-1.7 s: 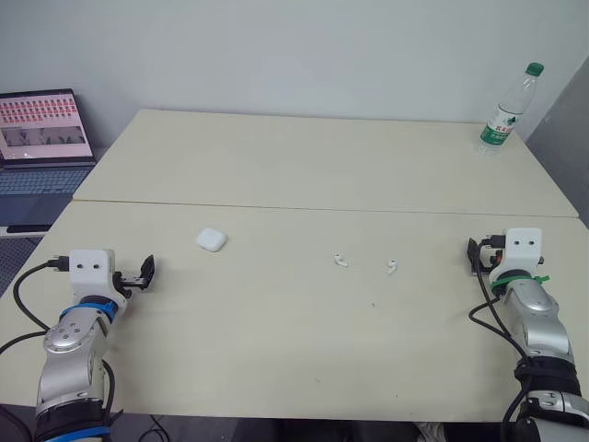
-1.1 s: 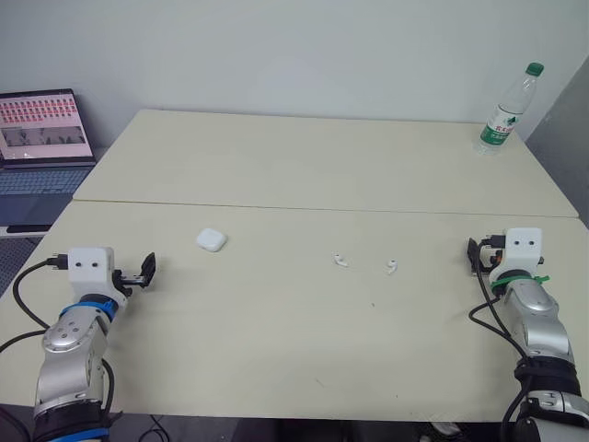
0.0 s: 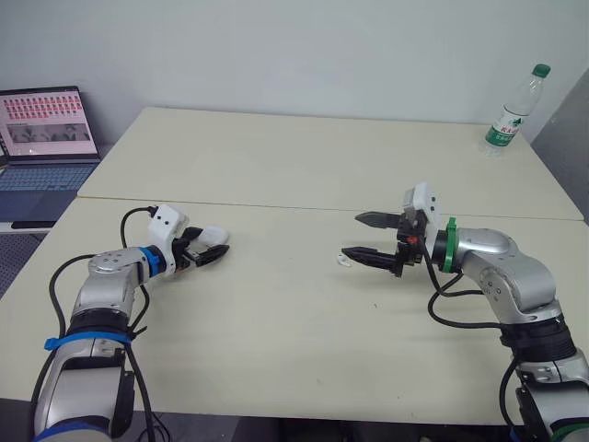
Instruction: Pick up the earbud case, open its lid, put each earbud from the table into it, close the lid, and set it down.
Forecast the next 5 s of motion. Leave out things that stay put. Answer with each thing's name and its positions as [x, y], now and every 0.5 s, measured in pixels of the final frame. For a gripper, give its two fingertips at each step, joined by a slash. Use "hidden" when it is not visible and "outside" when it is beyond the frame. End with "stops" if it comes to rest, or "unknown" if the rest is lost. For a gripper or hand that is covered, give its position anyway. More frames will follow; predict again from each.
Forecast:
white earbud case: [212, 239] [233, 211] [254, 182] [274, 183] [294, 191] [296, 193] [295, 200] [294, 207] [294, 215] [291, 209] [288, 202]
left gripper: [202, 229]/[229, 247] [226, 197]/[250, 221] [250, 164]/[270, 195] [275, 163]/[282, 201] [301, 170]/[291, 215] [303, 174]/[305, 219] [300, 181]/[301, 221] [297, 188]/[297, 222] [294, 194]/[293, 224] [285, 197]/[291, 218] [280, 196]/[289, 212]
right gripper: [341, 250]/[355, 217] [331, 234]/[346, 204] [321, 218]/[336, 191] [299, 213]/[316, 190] [274, 211]/[294, 192] [281, 205]/[296, 194] [283, 211]/[297, 199] [285, 217]/[298, 203] [287, 223]/[299, 207] [286, 228]/[298, 196] [297, 235]/[309, 200]

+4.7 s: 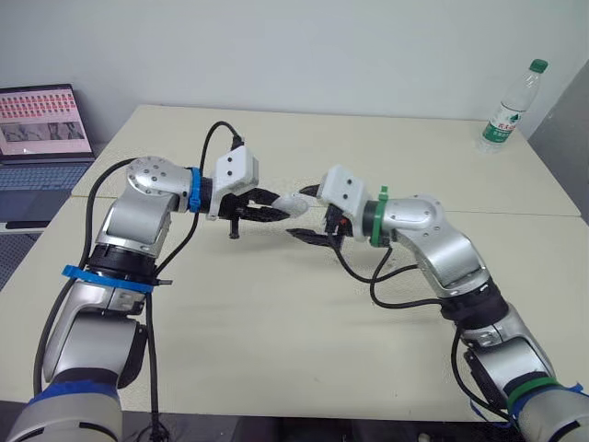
white earbud case: [290, 206] [286, 199] [282, 192] [275, 189] [264, 192] [262, 191] [262, 190] [264, 187] [273, 187] stops
white earbud: [341, 261] [341, 261] [341, 261] hidden hidden [342, 250] hidden [421, 290] [489, 306] [536, 319] [538, 321]
left gripper: [282, 198]/[290, 215] [279, 195]/[288, 210] [277, 192]/[286, 204] [271, 192]/[282, 202] [260, 195]/[273, 204] [258, 194]/[270, 203] [257, 194]/[270, 203] [260, 191]/[272, 200] [268, 191]/[281, 199] stops
right gripper: [286, 230]/[298, 192] [304, 238]/[317, 206] [321, 246]/[335, 221] [331, 253]/[340, 240] [330, 259]/[337, 250] [330, 255]/[345, 239] [333, 254]/[344, 244] [384, 279]/[390, 269] [485, 311]/[485, 300] [532, 325]/[529, 311] [533, 327]/[531, 312]

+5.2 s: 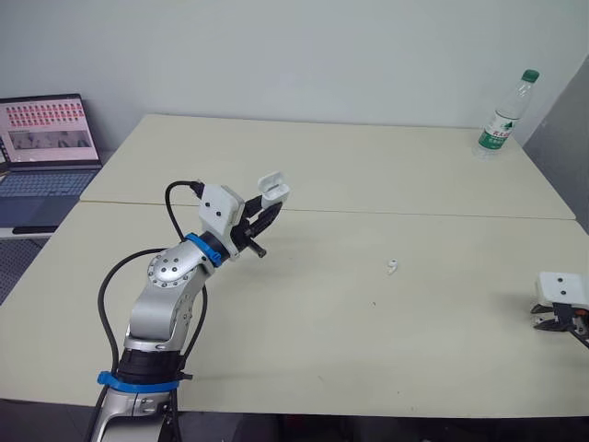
white earbud case: [273, 190] [279, 191] [285, 192] [292, 190] [296, 183] [300, 186] [298, 189] [289, 194] [289, 191] stops
white earbud: [538, 321] [456, 262] [374, 203] [304, 167] [297, 185] hidden [298, 190] [288, 194] stops
left gripper: [269, 194]/[283, 203] [274, 196]/[289, 203] [280, 197]/[295, 204] [287, 196]/[303, 201] [293, 191]/[309, 196] [296, 192]/[312, 199] [293, 197]/[308, 204] [284, 200]/[299, 207] [283, 196]/[299, 203] stops
right gripper: [534, 327]/[531, 311] [452, 264]/[452, 251] [370, 201]/[374, 190] [299, 158]/[306, 151] [294, 176]/[302, 169] [290, 182]/[301, 173] [300, 198]/[319, 184] [361, 214]/[381, 201] [382, 246]/[403, 232] [385, 262]/[407, 250] [391, 270]/[398, 262]

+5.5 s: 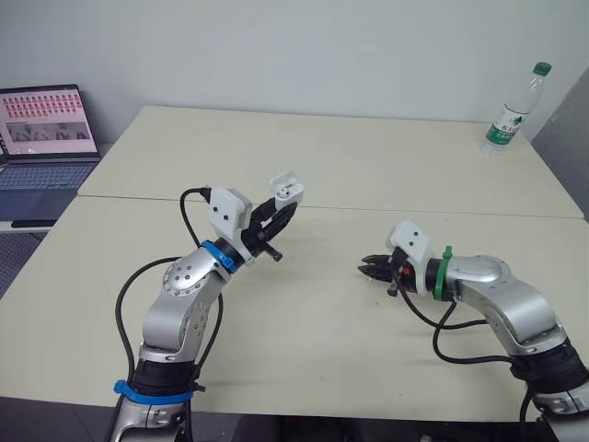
white earbud: [370, 274] [380, 298] [376, 295] [361, 282] [361, 282] [374, 287] [402, 299] [418, 307] stops
right gripper: [357, 268]/[362, 260] [371, 301]/[370, 288] [380, 311]/[378, 284] [372, 302]/[381, 276] [356, 290]/[364, 270] [370, 292]/[372, 282] [400, 304]/[395, 292] [419, 312]/[407, 294] [438, 309]/[430, 293] [427, 311]/[425, 305] [425, 311]/[425, 308]

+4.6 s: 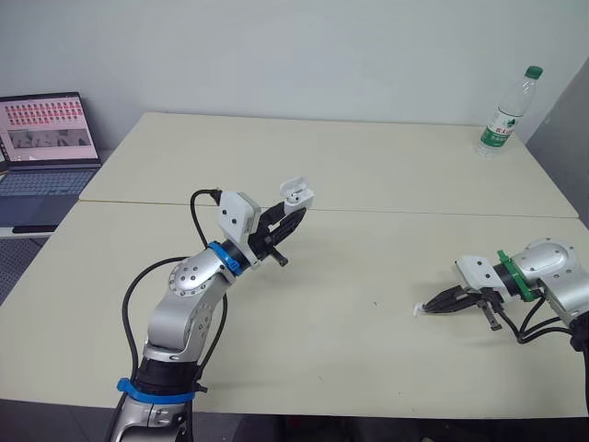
right gripper: [423, 311]/[422, 308] [426, 311]/[425, 308] [429, 311]/[428, 308] [428, 311]/[428, 307] [419, 308]/[418, 304] [419, 303]/[419, 299] [435, 300]/[434, 296] [425, 307]/[424, 303] [418, 310]/[417, 305] [412, 308]/[415, 300] [407, 307]/[412, 295]

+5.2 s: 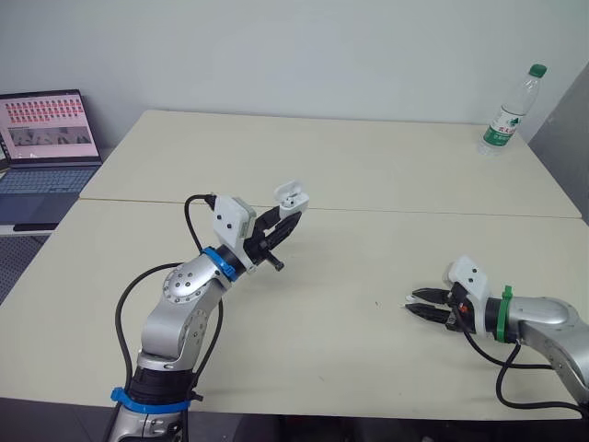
white earbud: [410, 299] [409, 299] [408, 298] [407, 299] hidden [411, 296] [431, 292] [476, 294] [503, 295] stops
right gripper: [405, 306]/[411, 293] [405, 303]/[413, 291] [401, 299]/[409, 288] [398, 295]/[407, 285] [399, 298]/[406, 287] [406, 298]/[410, 291] [425, 295]/[428, 286] [465, 296]/[484, 290] [484, 288]/[507, 281] [473, 265]/[481, 252] [481, 254]/[476, 234]

